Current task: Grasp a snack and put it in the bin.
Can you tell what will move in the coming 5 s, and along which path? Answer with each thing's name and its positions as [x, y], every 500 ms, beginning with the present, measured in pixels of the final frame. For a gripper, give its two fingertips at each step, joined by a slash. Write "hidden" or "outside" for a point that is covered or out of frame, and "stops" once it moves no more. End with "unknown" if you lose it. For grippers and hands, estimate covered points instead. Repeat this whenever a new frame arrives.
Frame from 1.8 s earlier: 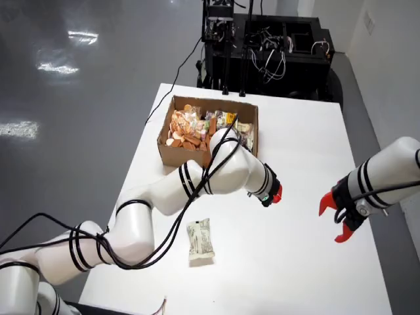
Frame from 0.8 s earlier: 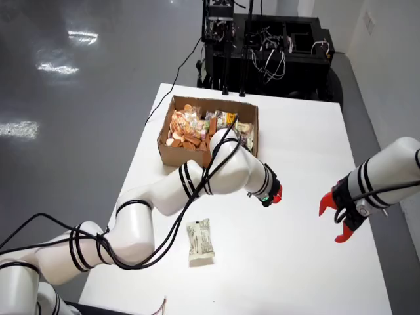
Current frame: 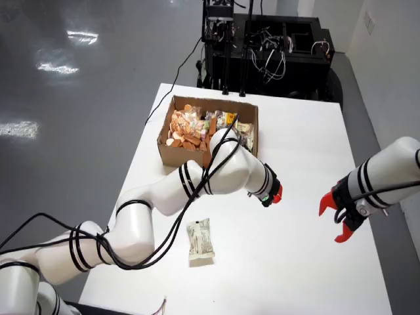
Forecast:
left gripper: [275, 202]/[280, 196] [272, 197]/[278, 190] [264, 189]/[268, 182] [241, 190]/[245, 180] [212, 210]/[222, 194] [185, 234]/[203, 212] [182, 246]/[204, 225] [186, 242]/[209, 223] [189, 233]/[212, 215] [194, 227]/[217, 210] [195, 232]/[217, 218]

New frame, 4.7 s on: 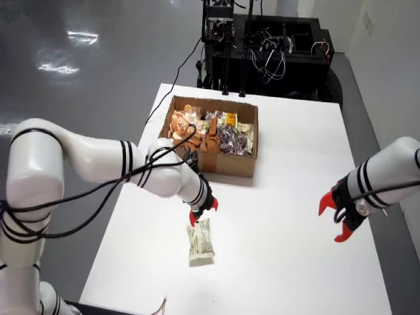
pale green snack packet: [200, 239] [200, 239] [200, 239] [200, 239] [201, 241] [202, 244] [206, 238] [217, 208] [228, 175] [238, 146] [228, 118]
left gripper: [194, 226]/[216, 211] [196, 236]/[217, 223] [193, 240]/[214, 228] [192, 245]/[211, 233] [194, 248]/[209, 238] [197, 250]/[208, 242] [201, 245]/[210, 237] [214, 214]/[223, 206] [224, 182]/[233, 172] [234, 150]/[242, 140] [226, 118]/[230, 110]

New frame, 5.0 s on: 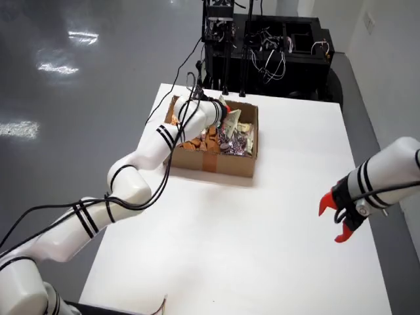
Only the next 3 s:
pale green snack packet: [228, 118] [224, 134] [222, 140] stops
left gripper: [226, 118]/[230, 110] [221, 112]/[224, 95] [217, 117]/[220, 98] [221, 128]/[225, 112] [227, 142]/[230, 129] [224, 170]/[229, 159] [219, 191]/[226, 181]

